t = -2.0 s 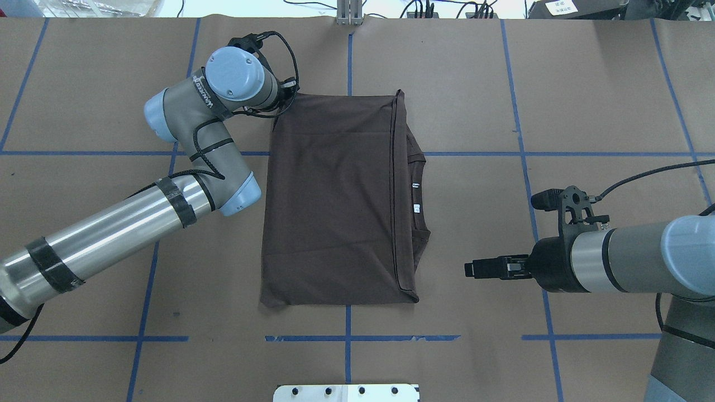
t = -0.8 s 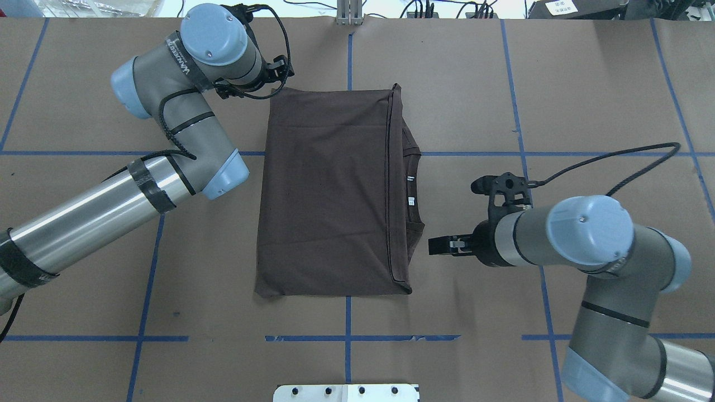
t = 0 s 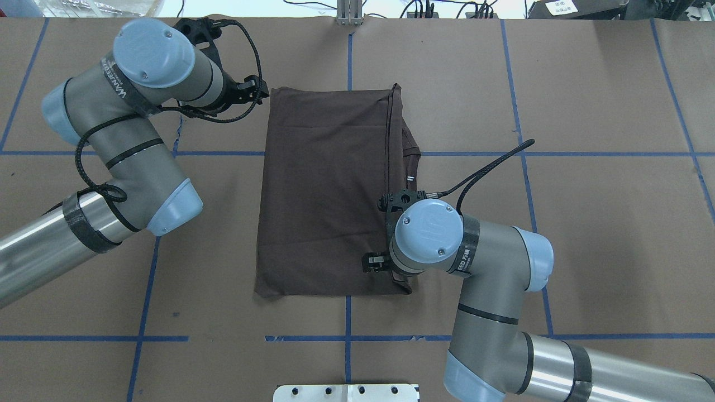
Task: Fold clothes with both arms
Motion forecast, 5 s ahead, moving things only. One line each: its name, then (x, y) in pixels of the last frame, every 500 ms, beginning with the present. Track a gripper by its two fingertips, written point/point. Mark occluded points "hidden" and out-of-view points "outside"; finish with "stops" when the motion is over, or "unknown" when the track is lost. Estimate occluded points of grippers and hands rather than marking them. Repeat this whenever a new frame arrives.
robot's left gripper: (216, 111)/(258, 100) (216, 112)/(258, 101) (217, 113)/(259, 102) (219, 115)/(260, 104) (220, 115)/(261, 104) (223, 126)/(264, 114) (238, 230)/(278, 210) (253, 292)/(291, 270) (252, 294)/(286, 273) (255, 290)/(280, 276) (269, 283)/(270, 282)
robot's right gripper: (379, 267)/(421, 262) (385, 277)/(427, 271) (394, 278)/(436, 271) (407, 271)/(448, 264) (434, 262)/(475, 253) (427, 241)/(470, 231) (408, 230)/(453, 221) (405, 226)/(450, 219) stops

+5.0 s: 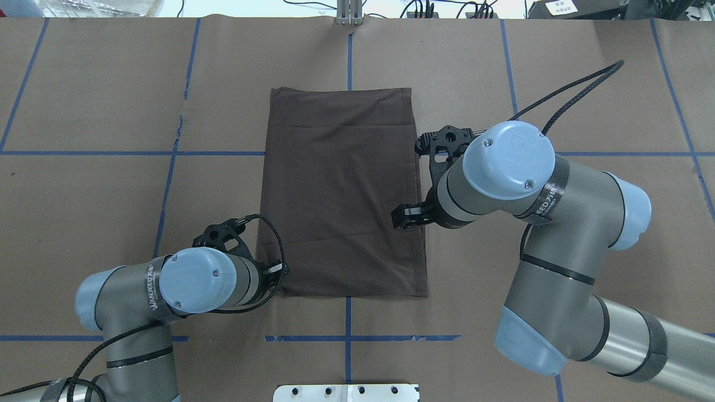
robot's right gripper: (406, 224)/(452, 217) (398, 235)/(445, 241) (381, 252)/(422, 271) (386, 265)/(424, 285) (392, 269)/(430, 289) (394, 271)/(430, 289) (397, 272)/(422, 284) (397, 271)/(409, 277) (395, 270)/(397, 271) (392, 266)/(394, 267) (396, 271)/(400, 273)

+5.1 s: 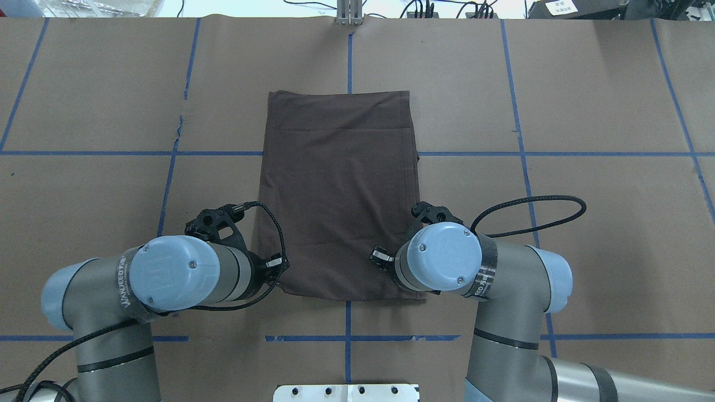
robot's right gripper: (394, 271)/(402, 276) (376, 268)/(414, 288) (375, 270)/(410, 296) (376, 278)/(409, 306) (379, 281)/(411, 309) (382, 284)/(406, 304) (383, 281)/(405, 299) (386, 281)/(400, 293) (384, 280)/(395, 289) (387, 282)/(388, 283) (390, 287)/(391, 288)

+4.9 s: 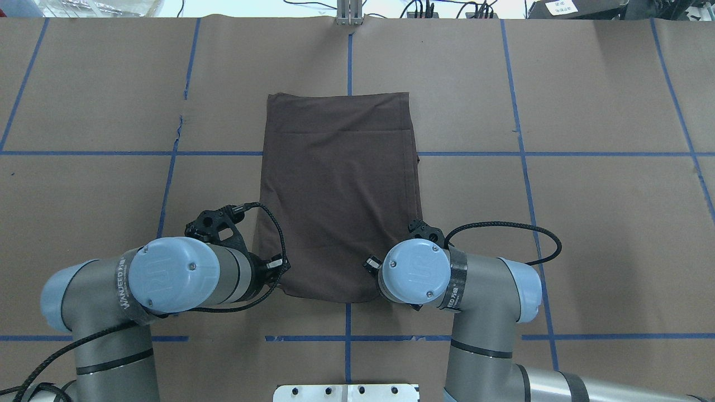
dark brown T-shirt: (340, 199) (337, 226) (332, 231) (333, 206) (331, 196) (331, 190) stops
robot's left gripper: (270, 277)/(271, 276) (279, 310)/(281, 309) (282, 321)/(284, 320) (264, 257)/(266, 256) (261, 197)/(263, 196) (247, 143)/(261, 135) (210, 109)/(246, 94) (177, 101)/(217, 92) (7, 69)/(57, 80) outside outside
robot's right gripper: (389, 284)/(390, 285) (394, 304)/(395, 305) (395, 287)/(397, 288) (394, 226)/(395, 226) (382, 182)/(383, 183) (370, 138)/(372, 140) (377, 96)/(403, 110) (401, 87)/(440, 98) (548, 84)/(595, 81) (681, 108)/outside outside

